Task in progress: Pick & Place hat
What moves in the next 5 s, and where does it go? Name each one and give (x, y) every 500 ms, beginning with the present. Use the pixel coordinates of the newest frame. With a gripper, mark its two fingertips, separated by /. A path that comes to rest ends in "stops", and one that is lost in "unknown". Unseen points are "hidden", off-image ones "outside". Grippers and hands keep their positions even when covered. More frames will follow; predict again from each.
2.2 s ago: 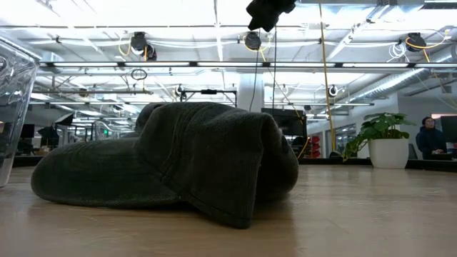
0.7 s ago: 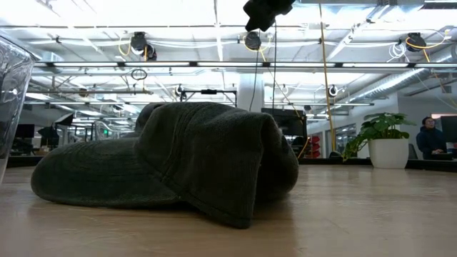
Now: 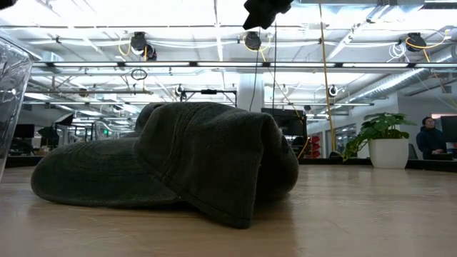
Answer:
dark green baseball cap: (173, 161) (173, 161) (173, 161) (173, 161) (173, 161) (173, 161) (173, 161) (173, 161) (173, 161) (172, 161) (161, 161)
clear plastic bin: (9, 103) (9, 103) (10, 102) (13, 104) (19, 107) stops
robot's right gripper: (245, 26)/(249, 22) (240, 28)/(244, 25) (240, 27)/(244, 24) (240, 27)/(244, 24) (240, 27)/(244, 24) (242, 34)/(246, 31) (240, 37)/(241, 36) outside (359, 110)/(319, 95) (311, 220)/(271, 165) (243, 121)/(244, 88)

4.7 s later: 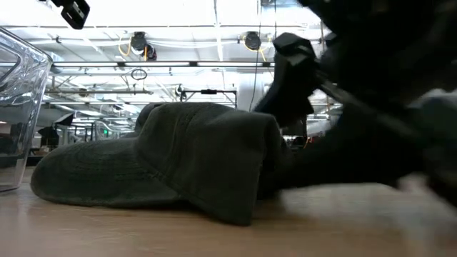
dark green baseball cap: (171, 161) (154, 161) (154, 161) (154, 161) (127, 157) (157, 117) (188, 77) (218, 37) (218, 27) (223, 25) (225, 13)
robot's left gripper: outside outside outside outside outside outside outside outside (135, 37)/(131, 31) outside outside
robot's right gripper: (268, 189)/(247, 145) (212, 40)/(223, 27) (256, 150)/(239, 123) (258, 193)/(243, 161) (220, 194)/(219, 171) (232, 65)/(232, 65) outside outside outside outside outside

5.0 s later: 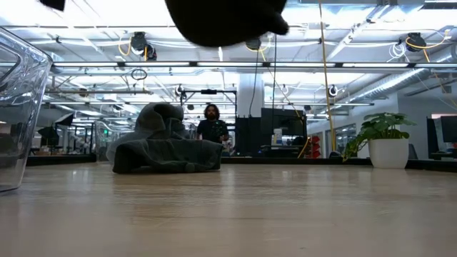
dark green baseball cap: (225, 13) (222, 10) (228, 13) (212, 7) (209, 7) (211, 9) (224, 10) (217, 9) hidden hidden (195, 5)

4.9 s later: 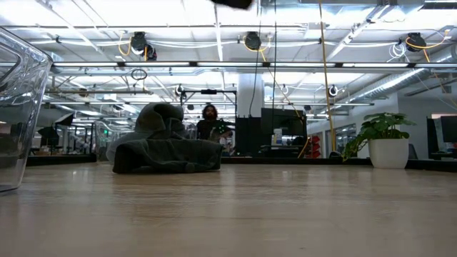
dark green baseball cap: (232, 2) (49, 18) (39, 17) (30, 16) (21, 16) (51, 10) (44, 14) (33, 30) (36, 51) (36, 61) (36, 61)
clear plastic bin: (19, 107) (19, 107) (17, 108) (15, 108) (14, 109) (26, 111) (31, 111) (33, 111) stops

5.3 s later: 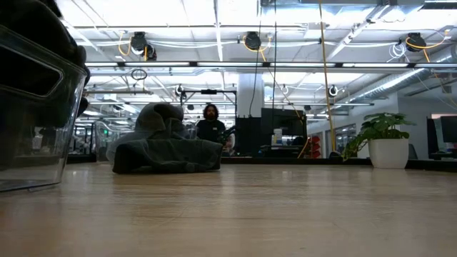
dark green baseball cap: (36, 61) (29, 67) (21, 72) (21, 73) (21, 73) (13, 50) hidden hidden hidden hidden hidden
clear plastic bin: (36, 111) (22, 92) (9, 72) (5, 59) (4, 57) (3, 51) (2, 45) (1, 40) hidden hidden (1, 42)
robot's left gripper: (48, 18)/(32, 15) (44, 37)/(43, 36) outside outside (15, 96)/(15, 96) outside outside outside outside outside outside

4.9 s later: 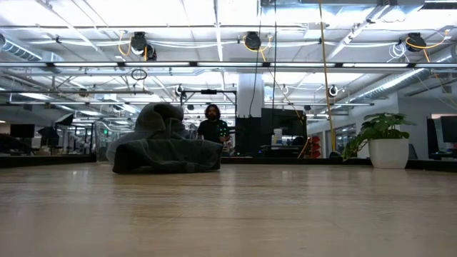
clear plastic bin: (1, 41) (3, 46) (6, 54) stops
dark gray baseball cap: (167, 156) (167, 156) (167, 156) (167, 156) (167, 156) (167, 156) (167, 156) (163, 153) (149, 139) (167, 133) (204, 146)
robot's left gripper: outside outside outside outside outside outside (119, 33)/(118, 31) (118, 47)/(116, 44) stops
robot's right gripper: outside outside outside outside (227, 19)/(241, 32) (222, 99)/(237, 109) (216, 157)/(237, 169) (186, 130)/(204, 152) (172, 104)/(185, 115) (197, 104)/(207, 89) (223, 86)/(240, 69)

